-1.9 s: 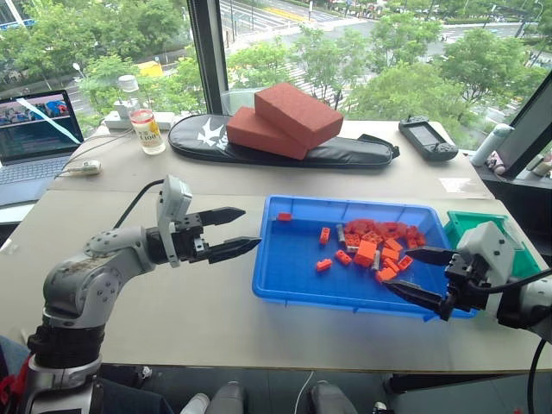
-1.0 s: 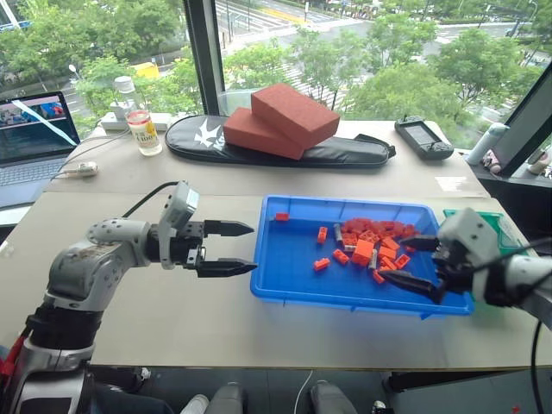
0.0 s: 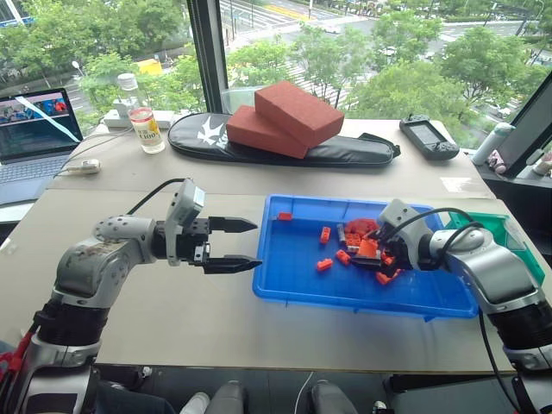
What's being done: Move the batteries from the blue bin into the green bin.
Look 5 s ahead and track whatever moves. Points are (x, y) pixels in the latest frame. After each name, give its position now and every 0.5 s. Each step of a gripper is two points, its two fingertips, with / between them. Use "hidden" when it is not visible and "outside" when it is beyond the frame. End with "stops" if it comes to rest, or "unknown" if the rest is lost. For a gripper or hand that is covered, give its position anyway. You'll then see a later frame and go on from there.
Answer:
large orange block: (367, 252) (365, 255) (404, 254) (436, 263) (432, 266) (427, 270) (426, 271) (426, 271) (426, 271) (427, 271) (422, 268)
grey battery: (375, 260) (375, 260) (375, 260) (373, 260) (373, 260) (373, 260) (373, 260) (373, 259) (377, 257) (448, 207) (468, 241)
orange brick: (386, 275) (386, 275) (386, 275) (386, 275) (386, 275) (386, 275) (386, 276) (397, 284) (400, 285) (401, 285) (396, 283)
right gripper: (367, 235)/(349, 260) (364, 239)/(351, 257) (405, 239)/(392, 253) (430, 247)/(414, 263) (406, 249)/(390, 270) (383, 251)/(365, 276) (374, 248)/(360, 274) (371, 252)/(364, 263) (374, 251)/(368, 260) (441, 192)/(429, 202) (436, 196)/(412, 214)

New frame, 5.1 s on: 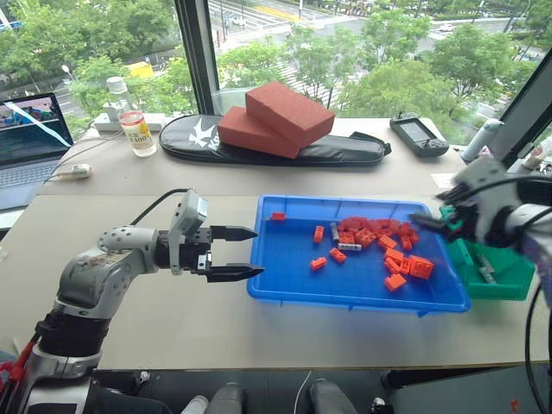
large orange block: (421, 267) (423, 269) (424, 270) (428, 271) (432, 273) (422, 267) (429, 272) (423, 269) stops
grey battery: (472, 248) hidden hidden hidden (481, 254) (472, 248) hidden hidden hidden hidden hidden
grey battery: (350, 247) (350, 247) (350, 248) (415, 259) (498, 271) (488, 267) hidden hidden hidden hidden hidden
right gripper: (435, 197)/(408, 216) (361, 229)/(344, 253) (359, 244)/(349, 260) (426, 233)/(418, 241) (509, 216)/(500, 222) (495, 198)/(476, 220) (343, 223)/(325, 242) (347, 228)/(334, 250) (347, 222)/(331, 242) (350, 228)/(332, 250) (348, 233)/(339, 244)

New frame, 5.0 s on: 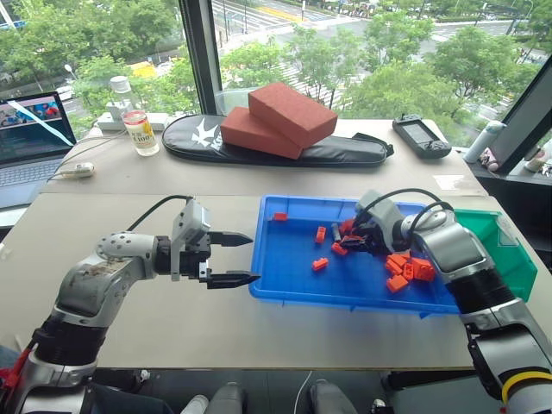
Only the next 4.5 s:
large orange block: (423, 269) (427, 271) (430, 284) (435, 287) (432, 285) (430, 284) (430, 284) (430, 283) (429, 282) (435, 285)
grey battery: (336, 232) (338, 232) (336, 231) (341, 233) (338, 233) (334, 232) (329, 229) (375, 238) (431, 249) hidden
square orange brick: (350, 241) (368, 257) (389, 261) (395, 265) (392, 264) (391, 264) (391, 264) (390, 263) (390, 263) (394, 265)
left gripper: (254, 241)/(261, 276) (254, 240)/(261, 276) (254, 239)/(262, 275) (254, 240)/(261, 275) (254, 240)/(261, 275) (254, 240)/(262, 275) (254, 240)/(262, 275) (257, 235)/(265, 271) (260, 229)/(268, 265) (263, 223)/(271, 259)
right gripper: (348, 233)/(339, 244) (369, 247)/(361, 256) (393, 256)/(386, 265) (349, 223)/(336, 243) (337, 225)/(323, 246) (335, 228)/(323, 245) (333, 228)/(328, 237) (368, 211)/(355, 222) (410, 189)/(387, 205) (385, 211)/(363, 243)

